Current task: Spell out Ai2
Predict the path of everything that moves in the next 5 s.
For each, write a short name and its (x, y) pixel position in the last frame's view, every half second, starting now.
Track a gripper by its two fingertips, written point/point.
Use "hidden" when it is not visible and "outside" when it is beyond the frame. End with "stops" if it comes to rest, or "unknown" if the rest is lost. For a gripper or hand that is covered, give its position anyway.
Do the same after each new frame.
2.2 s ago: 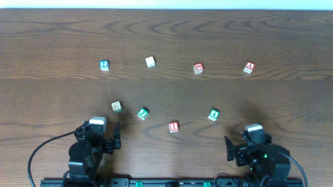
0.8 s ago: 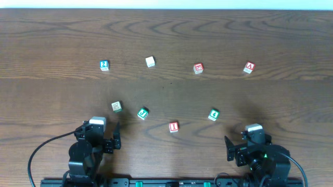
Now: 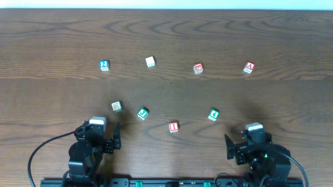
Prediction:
robot's right gripper: (226, 136)/(252, 130) (215, 129)/(229, 127) (215, 123)/(221, 116) (176, 116)/(189, 114) (163, 127)/(186, 121) (169, 129)/(191, 123) (165, 133)/(184, 126) (171, 131)/(180, 127) (172, 130)/(178, 128) (169, 89)/(176, 88) (167, 84)/(173, 83)

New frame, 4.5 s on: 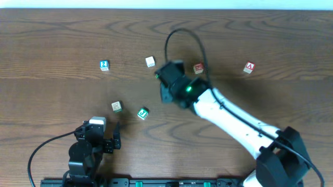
robot's right gripper: (169, 89)/(176, 88) (167, 84)/(173, 83) (167, 83)/(173, 83) (168, 84)/(175, 84) (165, 83)/(181, 83) (196, 45)/(219, 49) (246, 53)/(269, 64) (239, 63)/(259, 72) (241, 60)/(257, 69) (241, 64)/(255, 72) (243, 65)/(252, 70)

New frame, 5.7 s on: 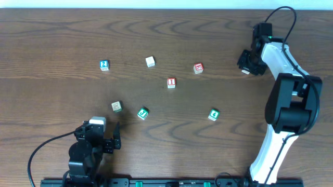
red letter A block: (247, 68) hidden hidden hidden hidden hidden hidden (159, 84) stops
robot's right gripper: (244, 68)/(250, 70) (198, 43)/(205, 44) (154, 68)/(160, 67) (154, 83)/(160, 82) (157, 87)/(163, 86) (157, 85)/(162, 85) (157, 85)/(163, 85) (156, 85)/(164, 85) (154, 73)/(166, 73) (163, 48)/(173, 48) (231, 60)/(252, 59)

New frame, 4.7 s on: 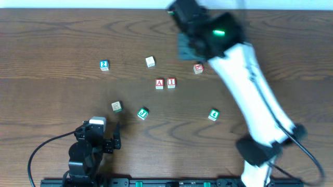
robot's left gripper: (92, 120)/(118, 123) (92, 120)/(118, 123) (100, 118)/(123, 119) (71, 109)/(100, 103) (87, 68)/(112, 68) (86, 59)/(108, 57) (96, 62)/(117, 64) (96, 65)/(114, 65) (100, 65)/(109, 65) (100, 66)/(107, 66) (100, 66)/(106, 66)
robot's right gripper: (189, 49)/(198, 48) (252, 89)/(280, 89) (230, 128)/(264, 127) (218, 123)/(249, 120) (216, 124)/(247, 119) (215, 121)/(246, 117) stops

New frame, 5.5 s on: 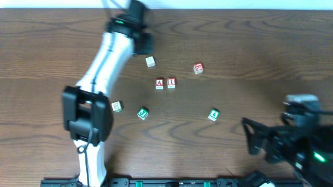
robot's left gripper: (141, 48)/(147, 49) (194, 70)/(201, 70) (183, 76)/(190, 76) (181, 82)/(187, 82) (179, 83)/(185, 83) (179, 83)/(185, 83) (178, 82)/(187, 83) (179, 79)/(188, 79) (176, 54)/(187, 55) (111, 29)/(113, 28) (106, 50)/(107, 49)
robot's right gripper: (244, 120)/(281, 116) (260, 127)/(299, 123) (259, 128)/(297, 124) (258, 129)/(296, 124) (258, 129)/(296, 124) (258, 129)/(296, 124) (258, 129)/(296, 124) (258, 129)/(296, 124) (258, 122)/(297, 119) (224, 74)/(255, 73) (227, 64)/(239, 68)

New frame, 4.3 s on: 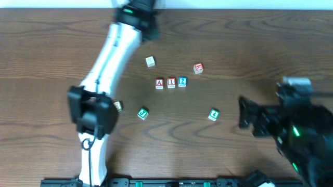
robot's left gripper: (139, 33)/(142, 33) (100, 28)/(101, 28) (127, 63)/(128, 63) (149, 78)/(150, 78) (148, 84)/(148, 84) (152, 85)/(152, 85) (154, 84)/(155, 84) (157, 82)/(157, 82) (159, 83)/(160, 83) (148, 83)/(148, 83) (131, 76)/(132, 76)
robot's right gripper: (240, 96)/(277, 95) (225, 64)/(242, 68) (213, 72)/(213, 72) (200, 76)/(200, 76) (196, 80)/(196, 80) (190, 82)/(190, 82) (187, 83)/(187, 83) (185, 82)/(185, 82) (185, 82)/(185, 82) (194, 83)/(194, 83) (235, 78)/(235, 78)

